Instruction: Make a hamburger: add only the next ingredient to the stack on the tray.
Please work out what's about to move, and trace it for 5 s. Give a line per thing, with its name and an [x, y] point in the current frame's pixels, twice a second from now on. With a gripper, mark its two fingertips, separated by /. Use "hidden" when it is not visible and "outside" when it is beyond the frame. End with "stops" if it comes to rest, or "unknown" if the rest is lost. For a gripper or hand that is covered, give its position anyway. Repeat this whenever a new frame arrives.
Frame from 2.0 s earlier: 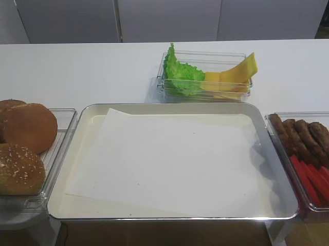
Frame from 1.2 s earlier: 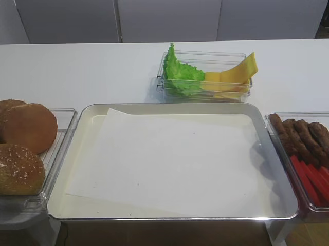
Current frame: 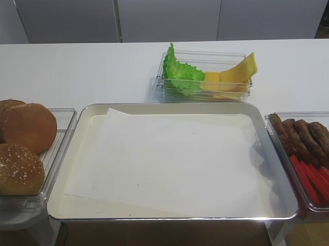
bottom bun half: [10, 122] [10, 122] [10, 122] [10, 122] [11, 122] [11, 120] [5, 86] [20, 47] [77, 70] [135, 115] hidden
plain brown bun half: [29, 129] [29, 129] [29, 129] [29, 129] [30, 129] [31, 129] [30, 130] [31, 135] [32, 137] [32, 137] hidden
black robot gripper: outside [4, 90]/[0, 96] outside [5, 105]/[0, 113] [5, 105]/[1, 112] [5, 104]/[1, 111] outside [27, 22]/[25, 27] [72, 68]/[74, 57] [152, 145]/[149, 109] [209, 177]/[195, 145]

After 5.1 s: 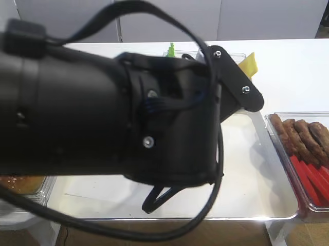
black robot gripper: [218, 177]/[203, 151] [158, 216]/[178, 176] [157, 219]/[182, 179] [182, 222]/[215, 192] [178, 176]/[217, 170] outside outside outside outside outside outside

